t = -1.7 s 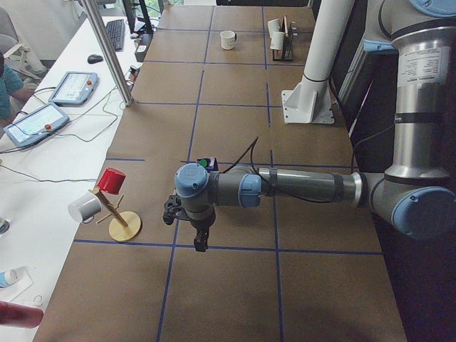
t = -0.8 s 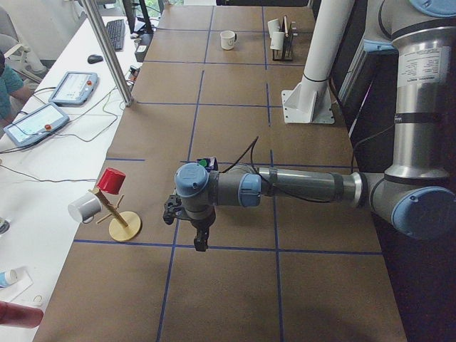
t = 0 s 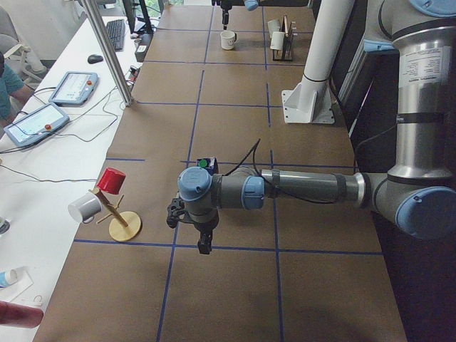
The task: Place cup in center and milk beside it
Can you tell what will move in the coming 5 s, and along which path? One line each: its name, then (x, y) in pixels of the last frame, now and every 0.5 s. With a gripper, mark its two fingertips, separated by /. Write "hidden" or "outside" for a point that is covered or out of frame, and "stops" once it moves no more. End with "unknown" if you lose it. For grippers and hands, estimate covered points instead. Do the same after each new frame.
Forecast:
white mug with dark handle: (228, 40) (228, 40) (228, 40) (226, 40) (215, 42) (212, 60) (210, 79) (209, 86) (209, 91) stops
robot's left gripper: (209, 249)/(213, 224) (209, 250)/(214, 225) (209, 250)/(214, 225) (208, 249)/(213, 224) (207, 245)/(212, 220) (204, 238)/(211, 213) (202, 235)/(209, 211) (201, 231)/(208, 208) (200, 229)/(208, 206) (200, 227)/(208, 204) (198, 225)/(206, 202)
robot's right gripper: (226, 31)/(225, 26) (228, 37)/(227, 31) (229, 41)/(228, 37) (226, 41)/(226, 41) (214, 41)/(214, 41) (213, 59)/(213, 59) (213, 77)/(213, 77) (211, 83)/(211, 82) (212, 88)/(213, 88) (210, 92)/(212, 88) (204, 81)/(210, 74)

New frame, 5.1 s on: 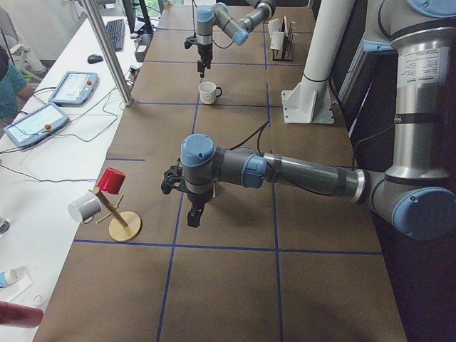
blue and white milk carton: (207, 177) (207, 177) (207, 177) (207, 177) (207, 177) (207, 177) (207, 177) (207, 177) (204, 154) (200, 122) (203, 111)
robot's left gripper: (197, 224)/(206, 201) (181, 212)/(193, 191) (177, 198)/(188, 176) (177, 189)/(188, 168) (190, 176)/(197, 156) (197, 172)/(203, 154) (202, 174)/(207, 157) (203, 178)/(209, 162) (199, 160)/(202, 153) (199, 116)/(201, 109) (208, 91)/(208, 86)
robot's right gripper: (204, 79)/(209, 71) (200, 46)/(203, 38) (216, 19)/(215, 12) (239, 6)/outside (243, 5)/outside stops

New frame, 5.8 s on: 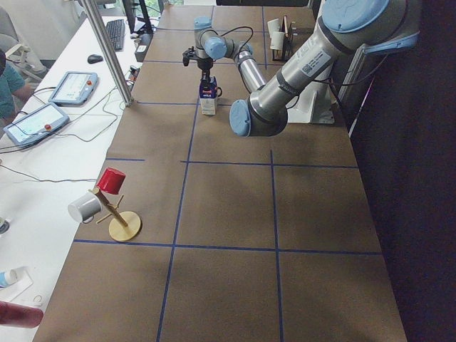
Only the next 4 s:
robot's left gripper: (207, 92)/(208, 87) (204, 91)/(206, 81) (197, 88)/(202, 77) (181, 127)/(190, 113) (185, 188)/(194, 167) (211, 231)/(216, 206) (222, 243)/(228, 218) (225, 247)/(230, 221) (225, 247)/(230, 221)

